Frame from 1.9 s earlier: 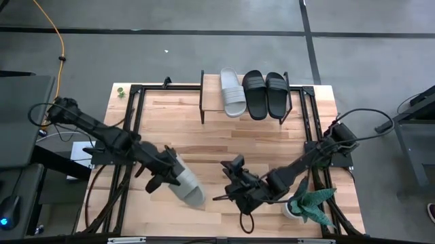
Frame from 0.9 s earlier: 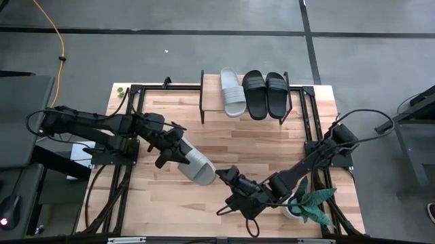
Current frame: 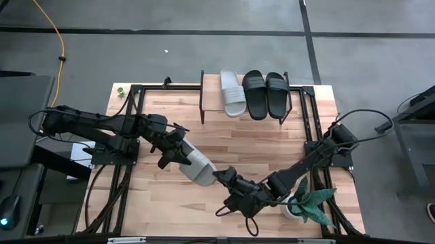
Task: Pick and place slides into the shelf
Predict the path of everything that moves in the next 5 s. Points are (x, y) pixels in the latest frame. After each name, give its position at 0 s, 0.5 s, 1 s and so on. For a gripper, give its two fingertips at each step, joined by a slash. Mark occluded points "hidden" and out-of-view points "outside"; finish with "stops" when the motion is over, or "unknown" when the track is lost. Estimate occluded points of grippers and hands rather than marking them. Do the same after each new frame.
white slide sandal: (195, 162) (196, 162) (196, 163) (197, 160) (202, 146) (208, 132) (214, 115) (214, 105) (215, 94) (214, 90) (213, 90)
robot's left gripper: (191, 163)/(191, 164) (191, 163)/(191, 164) (191, 163)/(191, 164) (192, 161)/(191, 163) (194, 150)/(192, 160) (189, 135)/(190, 147) (187, 144)/(186, 154) stops
robot's right gripper: (217, 178)/(213, 173) (212, 177)/(208, 172) (209, 177)/(209, 176) (209, 176)/(209, 176) (212, 171)/(212, 170) (217, 158)/(217, 158) (221, 134)/(221, 134) (222, 122)/(222, 122) (222, 110)/(222, 110) (216, 110)/(216, 109) (218, 107)/(218, 107)

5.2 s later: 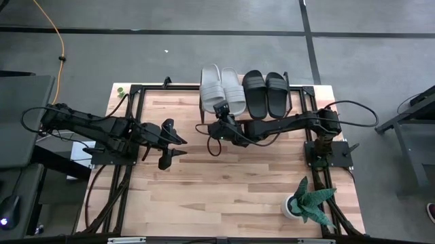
robot's right gripper: (217, 107)/(217, 107) (218, 111)/(218, 111) (216, 112)/(216, 112) (216, 110)/(216, 110) (218, 109)/(218, 109) (221, 108)/(221, 108) (220, 110)/(220, 110) (220, 110)/(220, 110) (220, 111)/(220, 111) (219, 113)/(219, 113) (219, 117)/(218, 114)

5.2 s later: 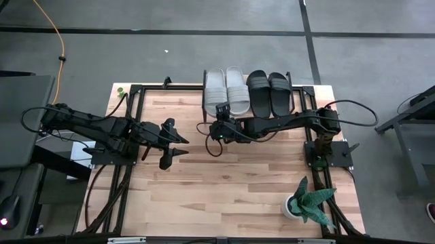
robot's left gripper: (188, 143)/(188, 152) (188, 143)/(188, 152) (188, 143)/(188, 152) (188, 143)/(188, 152) (188, 141)/(188, 150) (187, 138)/(187, 147) (183, 133)/(184, 142) (176, 132)/(176, 141) (172, 132)/(171, 142) (166, 132)/(165, 137) (165, 134)/(165, 135)
robot's right gripper: (218, 120)/(217, 114) (218, 127)/(216, 119) (220, 121)/(218, 113) (218, 128)/(216, 120) (217, 129)/(216, 121) (216, 137)/(215, 128) (221, 143)/(220, 132) (241, 139)/(240, 126) (261, 127)/(261, 117) (283, 109)/(283, 109) (302, 118)/(302, 118)

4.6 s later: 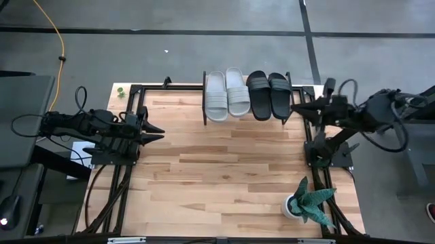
robot's left gripper: (165, 133)/(165, 137) (165, 134)/(165, 135) (165, 135)/(165, 135) (165, 135)/(165, 135) (166, 133)/(166, 133) (166, 132)/(166, 133) (168, 130)/(168, 130) (164, 125)/(164, 125) (168, 128)/(168, 128) (179, 116)/(179, 116) (172, 114)/(172, 114)
robot's right gripper: (289, 107)/(289, 107) (306, 125)/(306, 125) (315, 126)/(315, 126) (310, 126)/(310, 126) (309, 125)/(309, 125) (298, 121)/(298, 121) (285, 119)/(285, 119) (284, 116)/(284, 116) (282, 115)/(282, 115) (277, 112)/(277, 112) (294, 112)/(294, 112)

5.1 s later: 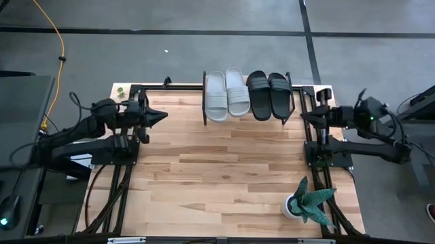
robot's left gripper: (169, 114)/(169, 114) (165, 118)/(165, 118) (162, 121)/(162, 121) (160, 121)/(160, 121) (165, 120)/(165, 120) (168, 121)/(168, 121) (170, 122)/(170, 122) stops
robot's right gripper: (298, 114)/(298, 114) (307, 115)/(307, 115) (300, 118)/(300, 118) (296, 120)/(296, 120) (291, 120)/(291, 120) (288, 121)/(288, 121) (286, 121)/(286, 121) (281, 122)/(281, 122) (275, 128)/(275, 128) stops

